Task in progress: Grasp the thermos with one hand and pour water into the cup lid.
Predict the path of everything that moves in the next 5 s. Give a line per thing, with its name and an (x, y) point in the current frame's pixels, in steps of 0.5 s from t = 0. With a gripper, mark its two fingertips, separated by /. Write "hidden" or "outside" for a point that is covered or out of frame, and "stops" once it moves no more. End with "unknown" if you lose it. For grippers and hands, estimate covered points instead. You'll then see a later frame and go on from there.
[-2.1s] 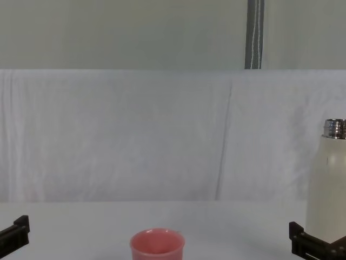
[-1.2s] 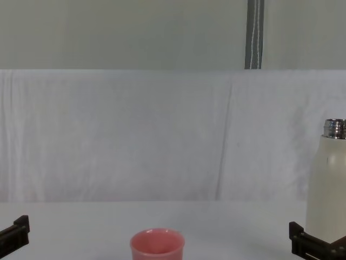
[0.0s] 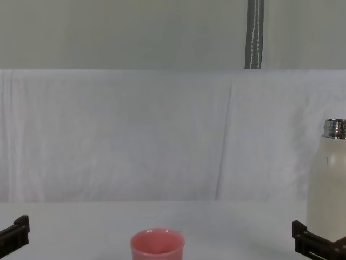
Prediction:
cream thermos with steel neck: (333, 199) (333, 199) (333, 199) (333, 199) (333, 199) (333, 199) (331, 199) (331, 199) (331, 199) (330, 195) (329, 189)
robot's right gripper: (293, 221)/outside (302, 217)/outside (311, 217)/outside (317, 213)/outside (313, 207)/outside (310, 206)/outside (306, 206)/outside (304, 208)/outside (301, 205)/outside stops

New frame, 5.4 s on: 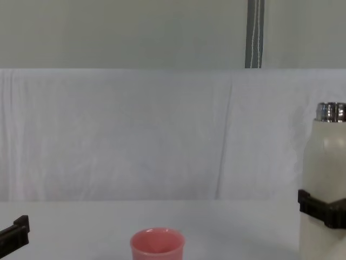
cream thermos with steel neck: (328, 185) (315, 172) (302, 159) (289, 146) (267, 158) (252, 171) (249, 183) (246, 196) (243, 201) (242, 202) (240, 203)
robot's right gripper: (300, 192)/(343, 189) (296, 174)/(340, 166) (286, 168)/(327, 149) (266, 163)/(302, 132) (249, 175)/(280, 137) (237, 196)/(262, 152) (236, 221)/(254, 173) (239, 225)/(254, 176) (237, 226)/(249, 177) (235, 224)/(245, 175) (235, 224)/(244, 175)

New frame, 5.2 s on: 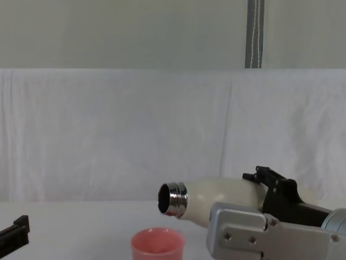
cream thermos with steel neck: (240, 204) (240, 205) (241, 206) (242, 205) (241, 203) (239, 202) (239, 201) (241, 199) (242, 196) (242, 194) (244, 191)
robot's right gripper: (236, 225)/(244, 176) (238, 227)/(245, 178) (239, 227)/(245, 178) (241, 225)/(245, 176) (241, 223)/(244, 174) (239, 222)/(242, 172) (239, 221)/(241, 171) (241, 218)/(243, 169) (242, 214)/(244, 166) (242, 213)/(243, 165) (244, 210)/(245, 162)

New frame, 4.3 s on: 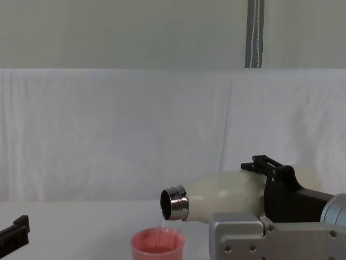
cream thermos with steel neck: (242, 195) (243, 192) (245, 191) (246, 190) (246, 189) (245, 189) (248, 175) (252, 152) (279, 137) (303, 143) (321, 162)
robot's right gripper: (242, 215)/(243, 166) (243, 211)/(244, 163) (246, 210)/(246, 162) (246, 209)/(247, 161) (246, 209)/(247, 161) (244, 212)/(248, 163) (238, 201)/(249, 153) (240, 173)/(263, 128) (255, 153)/(292, 120) (275, 157)/(317, 137) (293, 170)/(335, 160)

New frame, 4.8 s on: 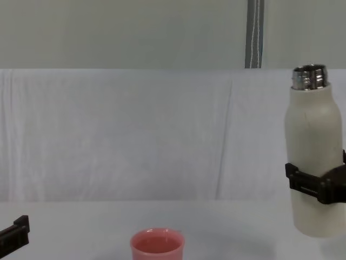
cream thermos with steel neck: (316, 153) (328, 175) (330, 183) (332, 191) (333, 196) (332, 197) stops
robot's right gripper: (286, 163)/(329, 149) (299, 179)/(342, 172) (301, 192)/(344, 188) (304, 201)/outside (305, 203)/outside stops

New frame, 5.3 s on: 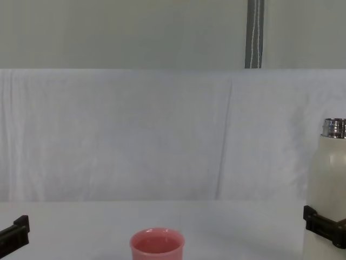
robot's right gripper: (304, 206)/outside (307, 204)/outside (309, 201)/outside (311, 198)/outside (313, 199)/outside (318, 203)/outside (313, 214)/outside (296, 230)/(344, 223) (284, 243)/(332, 233) (278, 247)/(326, 237) (277, 248)/(324, 238)

